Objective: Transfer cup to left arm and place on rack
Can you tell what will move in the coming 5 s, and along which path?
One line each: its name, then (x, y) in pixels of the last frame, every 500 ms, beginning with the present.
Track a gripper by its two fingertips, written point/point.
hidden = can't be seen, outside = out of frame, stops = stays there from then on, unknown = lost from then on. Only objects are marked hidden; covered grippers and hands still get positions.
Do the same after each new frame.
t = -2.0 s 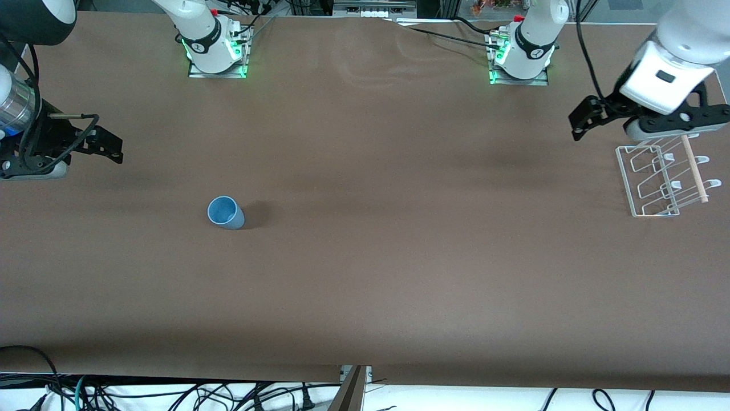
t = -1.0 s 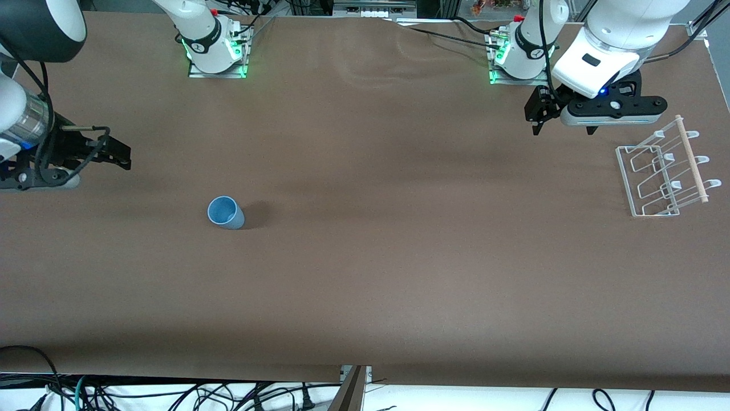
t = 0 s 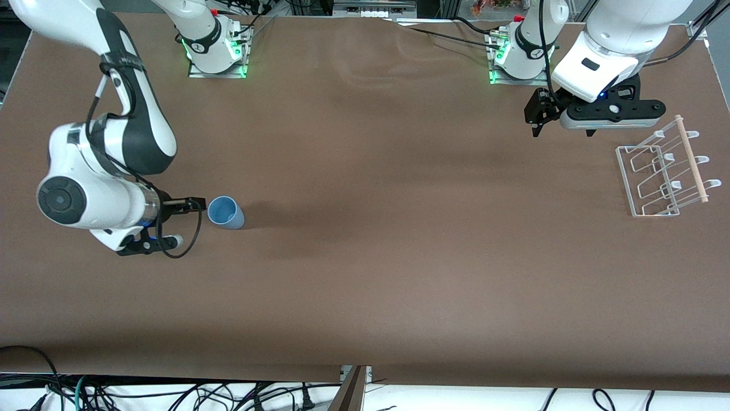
blue cup: (226, 212) (226, 212) (226, 212) (226, 212) (231, 218) (257, 224) (301, 225) (347, 215) (371, 206) (377, 204) (378, 204)
robot's left gripper: (535, 132)/(585, 132) (535, 132)/(584, 132) (531, 131)/(580, 131) (532, 135)/(582, 134) (534, 137)/(583, 136) (537, 138)/(586, 138) (539, 139)/(589, 138) (541, 138)/(591, 137) (524, 132)/(575, 134) (504, 140)/(551, 153) (494, 153)/(525, 189)
robot's right gripper: (165, 211)/(199, 206) (184, 214)/(216, 210) (189, 215)/(219, 210) (199, 216)/(217, 213) (211, 216)/(213, 216) (233, 228)/(235, 228) (288, 223)/(289, 224) (331, 210)/(332, 210) (355, 199)/(357, 200) stops

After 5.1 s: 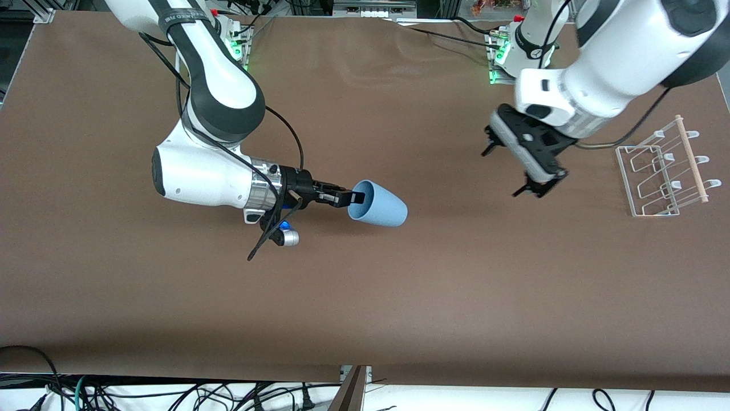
blue cup: (378, 204) (379, 201) (380, 199) (380, 196) (386, 200) (423, 207) (502, 187) (563, 171) hidden hidden (637, 143)
robot's left gripper: (486, 155)/(515, 192) (414, 164)/(433, 201) (394, 181)/(411, 217) (383, 187)/(398, 223) (384, 197)/(395, 223) (417, 203)/(429, 228) (497, 178)/(513, 202) (584, 144)/(604, 165) (623, 128)/(645, 148) (633, 116)/(657, 131) (651, 117)/(675, 130)
robot's right gripper: (361, 198)/(362, 198) (362, 195)/(363, 195) (363, 194)/(364, 194) (365, 189)/(366, 189) (364, 188)/(368, 190) (318, 186)/(336, 197) (242, 189)/(268, 199) (175, 204)/(212, 210) (98, 204)/(143, 202) (60, 166)/(110, 165) (49, 147)/(99, 146)

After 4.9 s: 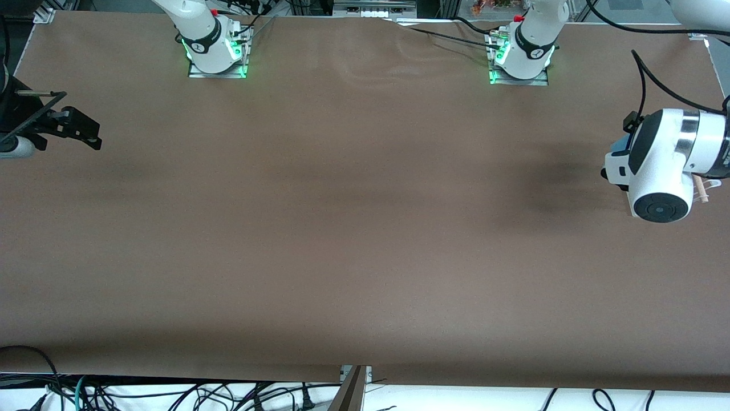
blue cup: (633, 145) (653, 136) (684, 126) (698, 119) (695, 116) (685, 117) (678, 119) (674, 122) (660, 133) (646, 144) (646, 145)
robot's left gripper: (648, 116)/(672, 129) (661, 113)/(686, 125) (687, 105)/(715, 115) (711, 93)/outside (701, 89)/(727, 97) (690, 92)/(716, 100) (683, 94)/(707, 103) (677, 99)/(701, 107) (673, 100)/(701, 109) (679, 99)/(718, 108) (665, 108)/(711, 115)
robot's right gripper: (47, 146)/(97, 146) (54, 152)/(103, 150) (55, 154)/(104, 152) stops

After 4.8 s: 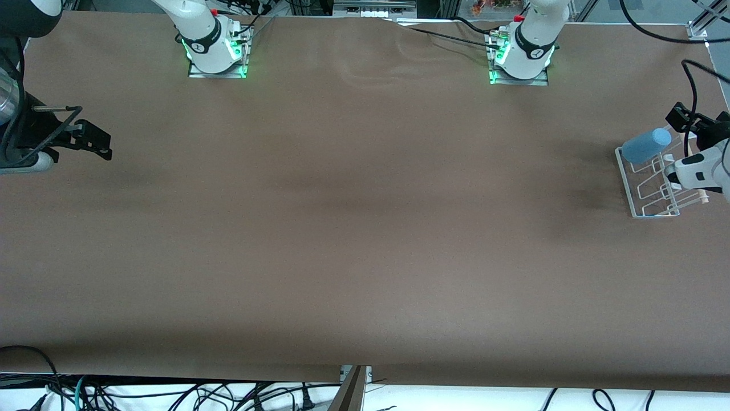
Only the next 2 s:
robot's left gripper: (679, 104)/(722, 112) (628, 122)/(675, 129) (579, 138)/(626, 148) (544, 125)/(592, 134) (610, 107)/(660, 108)

